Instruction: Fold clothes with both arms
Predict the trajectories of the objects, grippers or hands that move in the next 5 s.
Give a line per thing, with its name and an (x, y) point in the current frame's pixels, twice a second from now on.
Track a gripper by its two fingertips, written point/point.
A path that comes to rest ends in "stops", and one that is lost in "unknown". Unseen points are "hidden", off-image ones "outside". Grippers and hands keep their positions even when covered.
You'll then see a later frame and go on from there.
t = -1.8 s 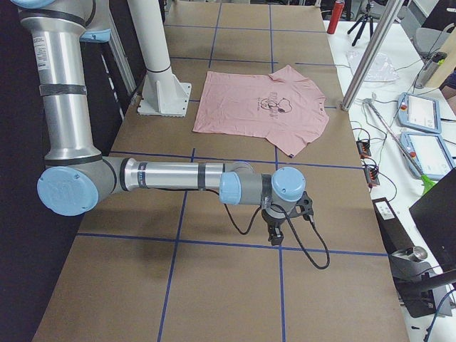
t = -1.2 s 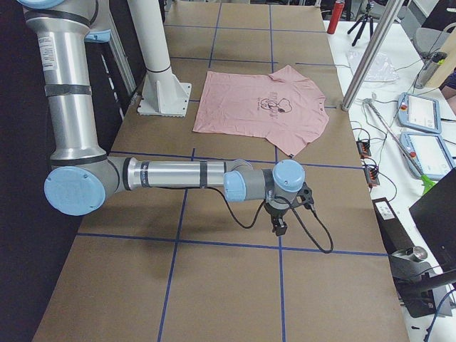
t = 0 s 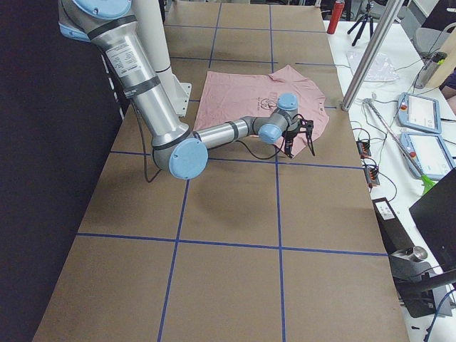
robot's left gripper: outside outside outside outside outside outside outside (280, 20)/(279, 24) (289, 52)/(290, 59) (289, 62)/(289, 67) (288, 67)/(288, 69)
robot's right gripper: (291, 142)/(289, 154) (292, 147)/(290, 157) (292, 151)/(291, 159) (293, 153)/(293, 153) (295, 132)/(295, 132) (293, 122)/(293, 122) (295, 114)/(294, 122) (286, 106)/(284, 120) (280, 104)/(277, 119) stops

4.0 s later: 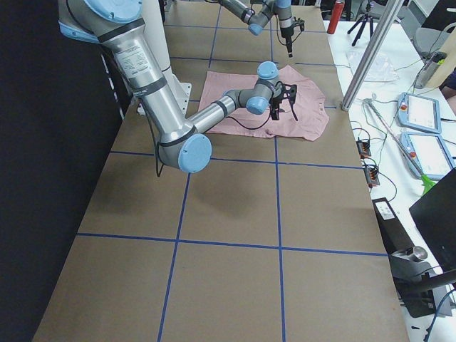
robot's left gripper: (289, 52)/(290, 59) (289, 62)/(289, 67) (288, 67)/(288, 69) (290, 68)/(290, 68) (296, 80)/(296, 80) (293, 80)/(294, 83) (272, 69)/(273, 71) (261, 60)/(262, 62) stops
robot's right gripper: (280, 104)/(277, 119) (281, 103)/(279, 119) (282, 103)/(280, 119) (282, 103)/(280, 118) (282, 104)/(280, 119) (282, 102)/(280, 117) (263, 92)/(259, 107) (221, 100)/(214, 113) (203, 119)/(196, 128) (200, 123)/(194, 131) (199, 125)/(194, 131)

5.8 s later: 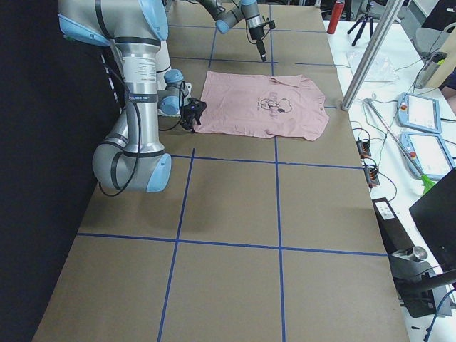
robot's left gripper: (263, 61)/(264, 63) (263, 61)/(264, 63) (263, 60)/(264, 62) (246, 57)/(248, 59) (220, 66)/(223, 70) (210, 70)/(214, 75) (208, 71)/(210, 75) (209, 74)/(209, 74) (199, 66)/(199, 66) (191, 55)/(191, 55) (225, 58)/(225, 58)
robot's right gripper: (199, 125)/(194, 132) (199, 127)/(194, 133) (196, 126)/(196, 126) (197, 122)/(197, 122) (198, 121)/(198, 121) (198, 121)/(198, 121) (198, 120)/(198, 120) (198, 120)/(198, 120) (193, 115)/(193, 115) (188, 104)/(188, 104) (227, 105)/(227, 105)

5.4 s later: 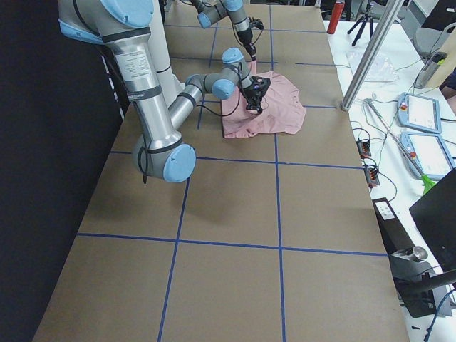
pink T-shirt: (262, 104) (267, 104) (271, 103) (276, 103) stops
robot's left gripper: (254, 61)/(254, 61) (272, 59)/(272, 59) (284, 67)/(284, 67) (287, 65)/(288, 65) (288, 64)/(288, 64) (287, 64)/(290, 65) (285, 58)/(291, 60) (279, 57)/(284, 58) stops
robot's right gripper: (262, 112)/(262, 112) (293, 115)/(293, 115) (302, 123)/(302, 123) (309, 122)/(309, 122) (308, 125)/(308, 126) (306, 119)/(304, 127) (295, 107)/(290, 121) (267, 104)/(260, 118) (259, 113)/(252, 126) (258, 121)/(253, 130) (257, 126)/(252, 134)

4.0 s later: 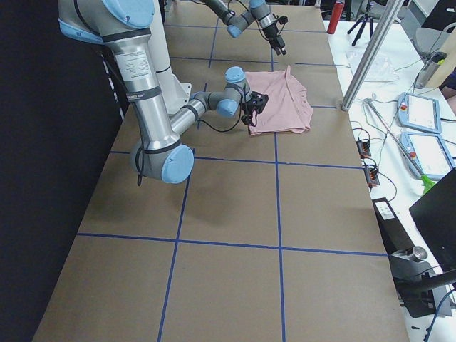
pink T-shirt: (276, 102) (276, 102) (276, 102) (276, 102) (271, 105) (266, 109) (258, 112) (247, 116) (235, 119) (229, 121) (229, 121)
robot's left gripper: (279, 57)/(284, 57) (279, 56)/(285, 56) (280, 56)/(285, 56) (280, 57)/(285, 56) (280, 56)/(285, 56) (280, 55)/(285, 55) (280, 54)/(285, 53) (275, 51)/(281, 47) (251, 61)/(258, 59) (228, 77)/(234, 81) (228, 82)/(233, 86)
robot's right gripper: (259, 114)/(252, 126) (258, 121)/(253, 130) (257, 126)/(252, 134) (256, 128)/(252, 135) (253, 132)/(253, 132) (244, 127)/(244, 127) (215, 118)/(214, 118) (184, 115)/(182, 118) (211, 106)/(204, 119) (248, 114)/(241, 130) (252, 118)/(246, 134)

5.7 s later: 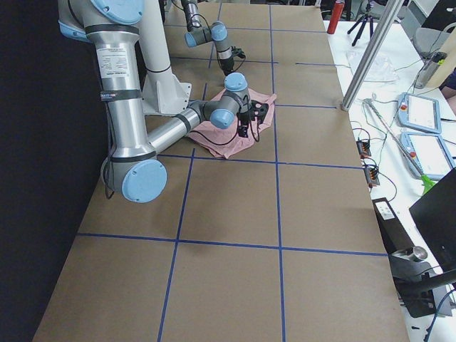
pink T-shirt: (229, 121) (231, 120) (247, 112) (265, 102) (275, 97) stops
robot's left gripper: (231, 85)/(235, 88) (237, 84)/(237, 84) (255, 77)/(255, 77) (290, 75)/(290, 75) (308, 73)/(308, 73) (298, 59)/(300, 61) (291, 55)/(294, 56) stops
robot's right gripper: (253, 121)/(247, 137) (254, 122)/(247, 137) (255, 121)/(248, 136) (256, 118)/(250, 133) (256, 112)/(250, 127) (250, 94)/(244, 108) (243, 93)/(238, 104) (242, 99)/(238, 107) (241, 104)/(236, 111) stops

